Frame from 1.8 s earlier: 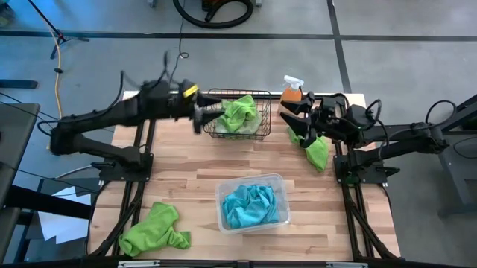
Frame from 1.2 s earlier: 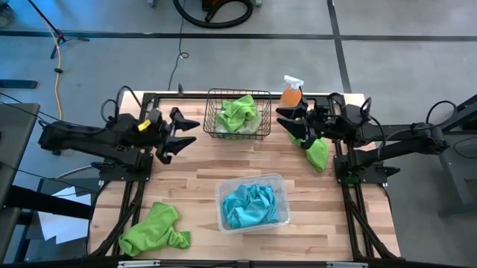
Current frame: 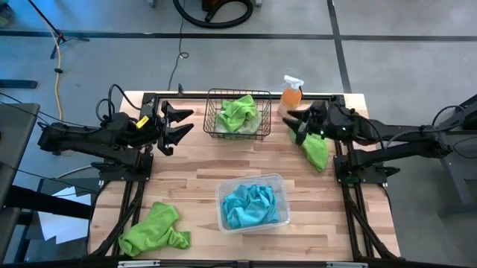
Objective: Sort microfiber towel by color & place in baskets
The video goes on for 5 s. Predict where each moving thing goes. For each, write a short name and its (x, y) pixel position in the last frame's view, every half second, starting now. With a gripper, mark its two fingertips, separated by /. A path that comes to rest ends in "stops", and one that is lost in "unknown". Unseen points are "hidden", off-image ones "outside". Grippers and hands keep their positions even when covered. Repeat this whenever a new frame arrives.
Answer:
green microfiber towel: (310, 146) (310, 146) (310, 146) (310, 145) (310, 147) (294, 145) (268, 133) (251, 127) (248, 121) (235, 91) (239, 113)
robot's left gripper: (194, 112)/(194, 124) (194, 112)/(194, 124) (193, 112)/(193, 124) (193, 112)/(193, 124) (193, 112)/(193, 124) (193, 111)/(192, 123) (194, 113)/(193, 125) (205, 120)/(206, 133) (205, 120)/(206, 133) (200, 114)/(200, 127) (198, 111)/(199, 126)
robot's right gripper: (282, 118)/(287, 112) (305, 124)/(314, 120) (303, 142)/(312, 141) (304, 138)/(313, 136) (307, 145)/(310, 144) (299, 145)/(299, 145) (279, 137)/(279, 137) (267, 138)/(267, 138) (266, 137)/(266, 136) (237, 82)/(237, 82) (239, 110)/(240, 110)

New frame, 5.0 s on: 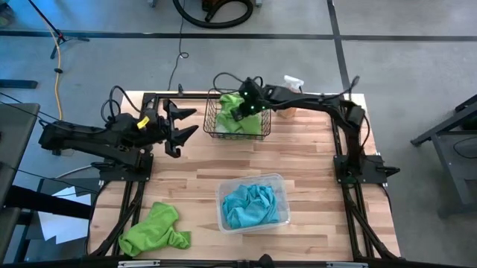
robot's left gripper: (198, 111)/(199, 126) (189, 105)/(192, 120) (189, 106)/(191, 121) (188, 110)/(190, 124) (197, 120)/(196, 132) (202, 122)/(201, 134) (203, 125)/(202, 136) (196, 197)/(194, 207) (168, 239)/(174, 248) (156, 232)/(164, 239) (155, 229)/(163, 235)
robot's right gripper: (239, 110)/(240, 110) (240, 120)/(242, 119) (244, 113)/(251, 109) (241, 110)/(246, 102) (258, 134)/(261, 126) (273, 139)/(273, 129) (273, 139)/(273, 128) (273, 139)/(273, 128) (271, 137)/(273, 127) (265, 143)/(267, 134) (265, 145)/(266, 135)

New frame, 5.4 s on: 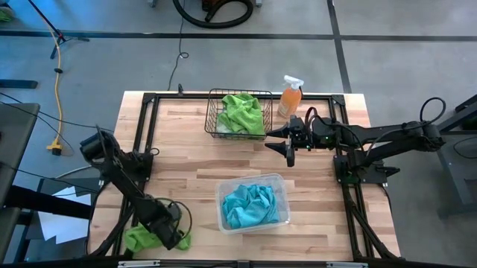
green microfiber towel: (157, 233) (193, 200) (212, 169) (232, 137) (232, 137) (233, 132) (241, 109) (249, 89) (245, 106) (240, 111) (236, 113)
robot's left gripper: (163, 232)/(164, 232) (184, 201)/(184, 202) (216, 139)/(216, 139) (221, 138)/(221, 138) (221, 137)/(221, 137) (221, 133)/(221, 133) (226, 116)/(226, 116) (245, 86)/(245, 86) (238, 114)/(238, 114) (232, 121)/(233, 122) (223, 115)/(229, 119)
robot's right gripper: (265, 145)/(266, 135) (265, 144)/(266, 137) (266, 134)/(266, 126) (270, 132)/(269, 123) (269, 134)/(268, 125) (268, 134)/(268, 125) (268, 131)/(268, 122) (268, 126)/(269, 118) (270, 119)/(272, 111) stops

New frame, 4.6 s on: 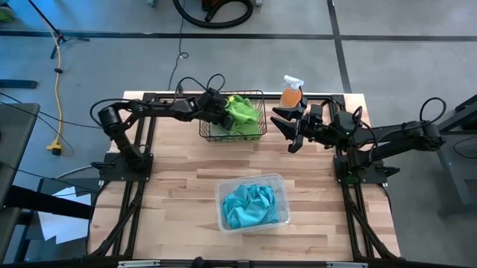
robot's left gripper: (230, 120)/(233, 121) (223, 112)/(229, 116) (217, 108)/(222, 112) (212, 115)/(212, 123) (195, 138)/(195, 138) (189, 140)/(189, 140) stops
robot's right gripper: (271, 117)/(272, 109) (271, 117)/(273, 109) (276, 115)/(277, 107) (294, 108)/(294, 100) (287, 123)/(287, 123) (288, 145)/(288, 144) (300, 159)/(300, 159) (311, 167)/(311, 167) (307, 175)/(307, 175) (303, 166)/(303, 166) (301, 159)/(301, 159)

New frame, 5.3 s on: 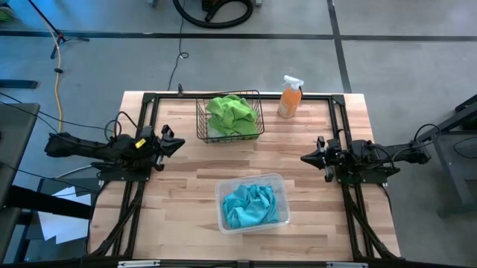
robot's left gripper: (186, 142)/(186, 142) (184, 145)/(184, 145) (189, 156)/(189, 156) stops

